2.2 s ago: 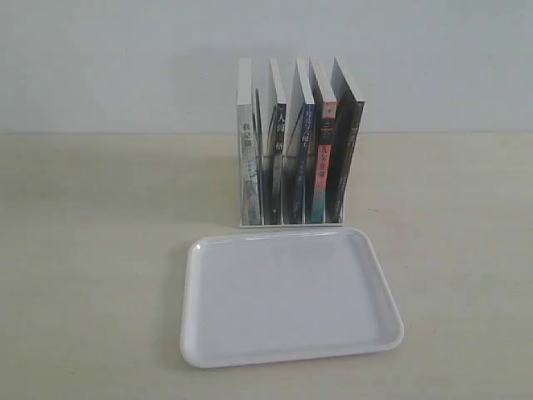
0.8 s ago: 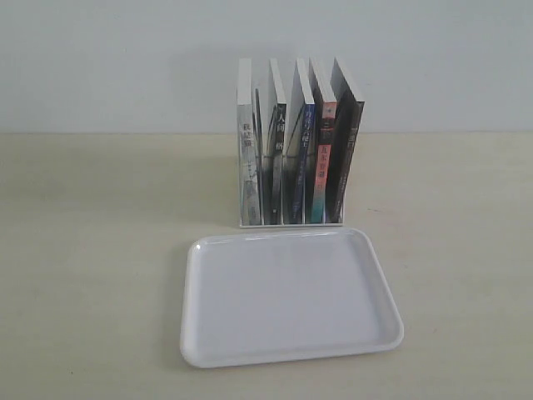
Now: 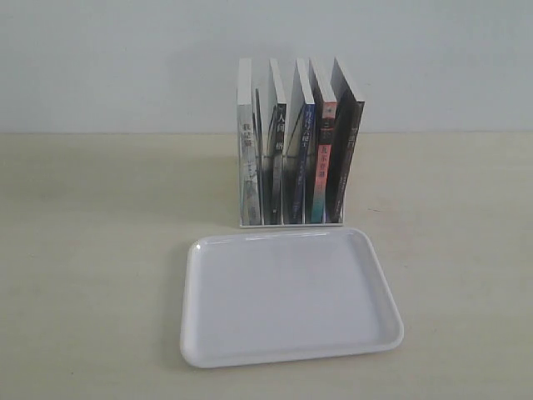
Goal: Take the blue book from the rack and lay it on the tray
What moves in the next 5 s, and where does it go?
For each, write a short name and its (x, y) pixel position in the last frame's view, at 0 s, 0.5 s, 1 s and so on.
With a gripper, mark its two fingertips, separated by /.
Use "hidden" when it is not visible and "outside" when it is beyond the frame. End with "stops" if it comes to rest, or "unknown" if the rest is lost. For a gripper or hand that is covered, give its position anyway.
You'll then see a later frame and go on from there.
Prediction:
robot's right gripper: outside outside outside (454, 92)/(455, 92) (352, 63)/(353, 63) (318, 71)/(353, 74) (301, 83)/(334, 85) (327, 87)/(354, 89) (316, 79)/(342, 82) (311, 88)/(337, 92) (313, 90)/(339, 92)

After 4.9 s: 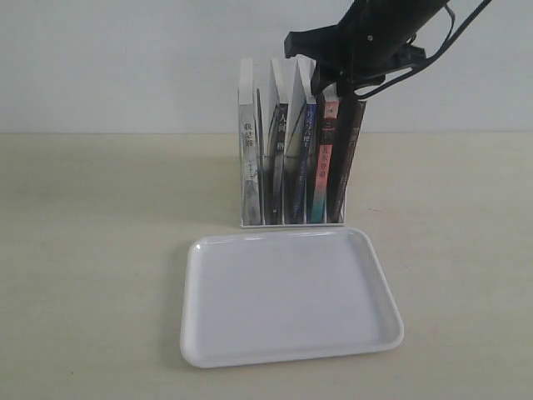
red and teal book: (321, 140) (323, 140) (324, 140) (326, 125) (330, 88) (332, 84) (331, 102) (329, 124) (326, 134) (328, 141) (328, 141)
robot's right gripper: (312, 89)/(338, 92) (316, 90)/(338, 92) (316, 99)/(342, 100) (322, 111)/(336, 111) (330, 43)/(345, 44) (336, 33)/(352, 34) (331, 60)/(346, 60) (323, 83)/(336, 83) (319, 88)/(333, 86) (312, 70)/(343, 68) (269, 37)/(303, 39)

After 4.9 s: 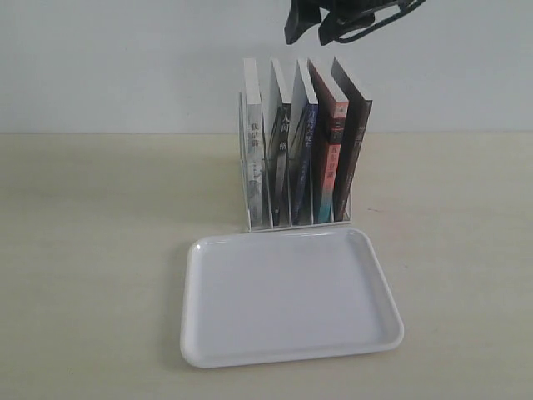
black book with white lettering: (280, 142) (280, 142) (280, 142) (282, 142) (284, 138) (283, 84) (283, 87) (283, 132) (281, 143) stops
robot's right gripper: (288, 36)/(322, 38) (250, 64)/(284, 65) (269, 81)/(300, 81) (273, 101)/(292, 101) (280, 98)/(288, 98) (285, 35)/(294, 35) (286, 35)/(294, 35) (281, 87)/(289, 87) (270, 69)/(302, 69) (300, 36)/(318, 35) (309, 71)/(338, 71)

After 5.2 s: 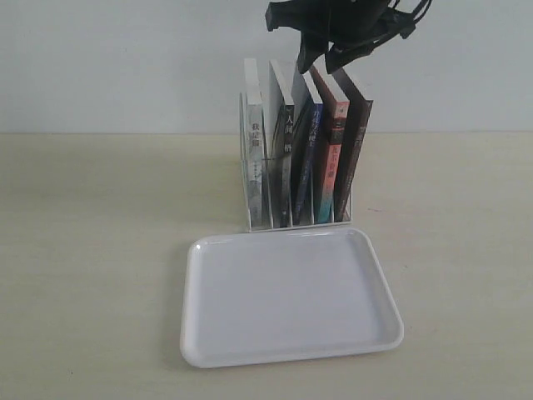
blue book: (306, 141) (306, 141) (306, 141) (306, 139) (306, 139) (306, 139) (308, 94) (332, 29) (400, 28) (485, 65) (506, 122)
robot's right gripper: (300, 68)/(328, 69) (294, 96)/(321, 97) (299, 108)/(312, 108) (302, 108)/(310, 109) (302, 108)/(310, 109) (301, 108)/(310, 109) (305, 74)/(314, 75) outside outside outside outside

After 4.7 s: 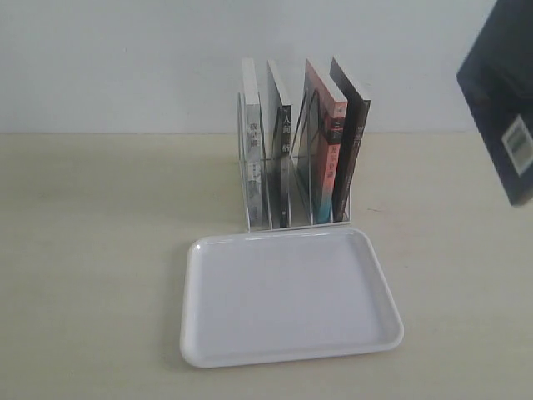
blue book: (516, 92) (499, 143) (442, 191) (347, 234) (317, 250) (306, 265) (300, 280) (297, 290) (296, 296) (295, 301) (295, 301)
robot's right gripper: outside outside (465, 129)/(481, 122) (318, 218)/(328, 209) (272, 224)/(280, 215) (269, 249)/(278, 239) (259, 286)/(283, 259) (196, 262)/(251, 225) (216, 139)/(216, 139) (434, 47)/(434, 47) outside

